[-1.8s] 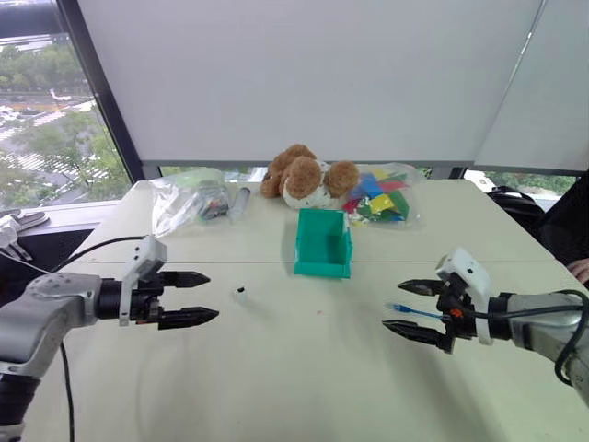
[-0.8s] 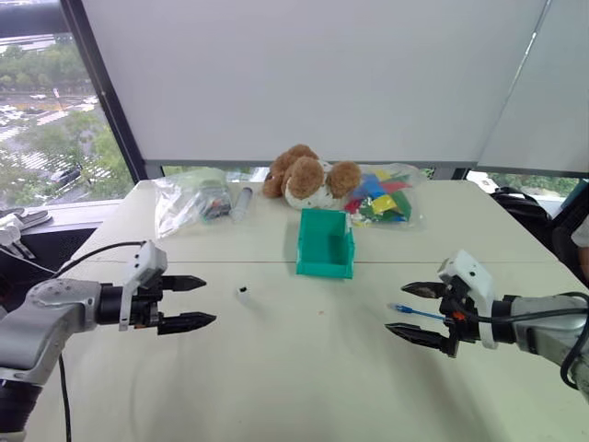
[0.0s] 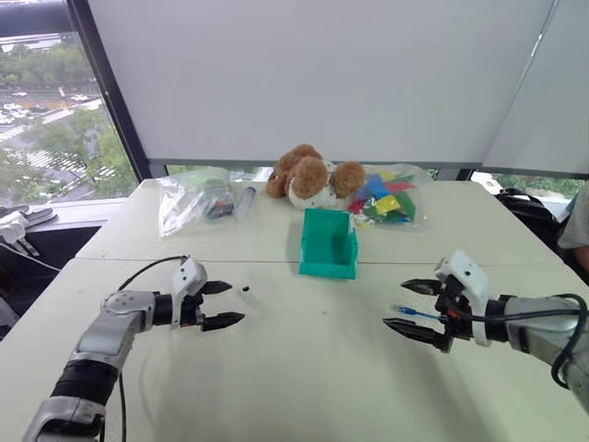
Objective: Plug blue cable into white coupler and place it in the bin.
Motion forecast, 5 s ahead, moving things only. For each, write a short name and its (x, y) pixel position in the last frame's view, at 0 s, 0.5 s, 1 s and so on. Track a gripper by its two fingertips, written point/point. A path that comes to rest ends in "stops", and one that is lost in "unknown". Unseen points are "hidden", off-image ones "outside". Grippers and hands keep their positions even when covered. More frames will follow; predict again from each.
blue ethernet cable: (447, 319) (447, 319) (449, 318) (408, 315) (366, 326) (345, 345) (345, 345) (347, 349) (359, 298) (371, 262) (375, 263)
left gripper: (233, 286)/(246, 315) (252, 273)/(261, 308) (262, 268)/(269, 306) (264, 264)/(271, 303) (269, 279)/(272, 321) (278, 309)/(275, 355) (291, 325)/(287, 368) (294, 339)/(291, 359) (308, 301)/(307, 307) (321, 270)/(320, 277) (324, 269)/(323, 277)
right gripper: (399, 285)/(383, 320) (432, 299)/(416, 328) (440, 309)/(433, 322) (391, 310)/(390, 315) (349, 314)/(349, 331) (330, 322)/(332, 360) (354, 299)/(350, 343) (363, 297)/(354, 341) (354, 301)/(337, 334) (333, 286)/(323, 299) (321, 267)/(318, 271)

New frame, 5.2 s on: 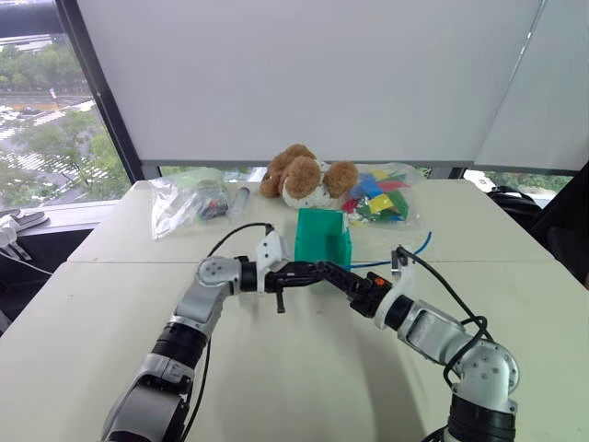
blue ethernet cable: (375, 263) (384, 251) (392, 233) (359, 208) (336, 217) (339, 222) (343, 230) (330, 274) (323, 284) (319, 290) (326, 293)
white coupler: (243, 294) (243, 294) (243, 294) (243, 294) (243, 294) (243, 294) (307, 325) (315, 345) stops
left gripper: (325, 270)/(324, 277) (308, 265)/(312, 283) (286, 259)/(296, 289) (240, 258)/(253, 291) (235, 284)/(246, 308) (246, 295)/(250, 301) (308, 322)/(315, 335) (318, 345)/(320, 356) stops
right gripper: (318, 262)/(316, 267) (322, 260)/(319, 264) (327, 256)/(325, 261) (302, 258)/(302, 263) (287, 271)/(286, 277) (292, 274)/(291, 281) (306, 279)/(306, 285) (313, 314)/(314, 321) (308, 324)/(310, 332) (306, 331)/(308, 338) (310, 326)/(313, 334)

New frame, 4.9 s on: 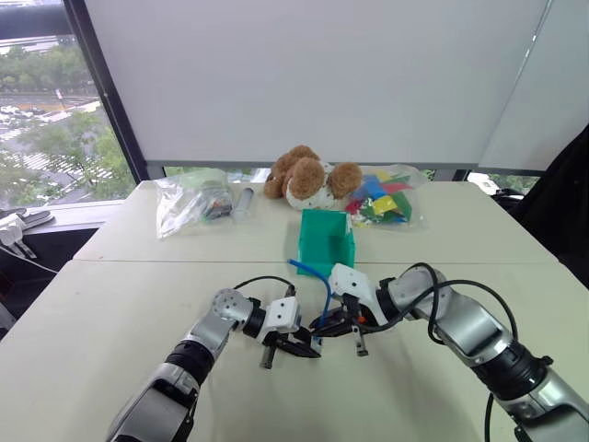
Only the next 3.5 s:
blue ethernet cable: (325, 293) (329, 293) (316, 300) (311, 294) (325, 255) (339, 215) (332, 190) (349, 194)
white coupler: (316, 346) (318, 345) (319, 346) (320, 340) (322, 306) (324, 271) (320, 245) (329, 246)
left gripper: (318, 346)/(321, 356) (320, 345)/(323, 356) (321, 346)/(324, 356) (318, 341)/(320, 353) (294, 312)/(299, 334) (271, 282)/(278, 316) (260, 273)/(274, 304) (261, 269)/(277, 297)
right gripper: (309, 327)/(312, 334) (313, 324)/(315, 332) (312, 328)/(315, 336) (312, 324)/(316, 331) (318, 291)/(320, 297) (324, 257)/(325, 264) (320, 233)/(324, 240) (332, 215)/(348, 227)

